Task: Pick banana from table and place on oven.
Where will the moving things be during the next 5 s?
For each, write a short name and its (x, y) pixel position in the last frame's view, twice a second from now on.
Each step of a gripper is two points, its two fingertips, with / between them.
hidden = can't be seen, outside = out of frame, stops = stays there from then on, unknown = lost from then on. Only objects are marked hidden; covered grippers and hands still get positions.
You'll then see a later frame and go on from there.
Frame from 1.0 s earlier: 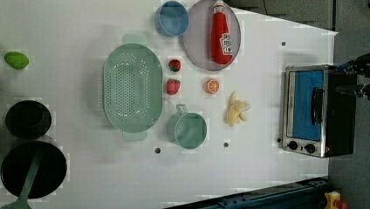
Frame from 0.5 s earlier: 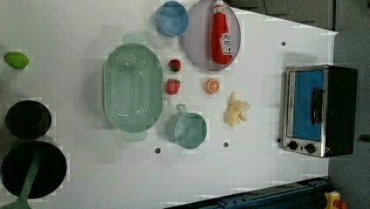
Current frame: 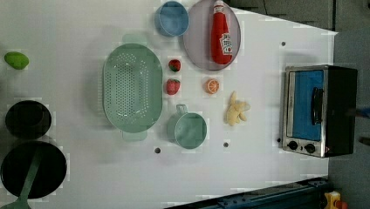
peeled toy banana: (236, 110) (236, 110) (236, 110) (236, 110) (237, 112) (240, 107) (251, 115) (323, 99) (363, 94) (355, 106) (361, 118)
black two-finger gripper: (346, 113)/(359, 140) (285, 104)/(300, 126) (253, 98)/(267, 117) (238, 102)/(252, 120) (230, 110)/(240, 123) (234, 107)/(242, 114) (244, 116)/(253, 122) (316, 101)/(327, 110) (361, 94)/(366, 104) (349, 107)/(359, 115) (354, 117)/(365, 126)

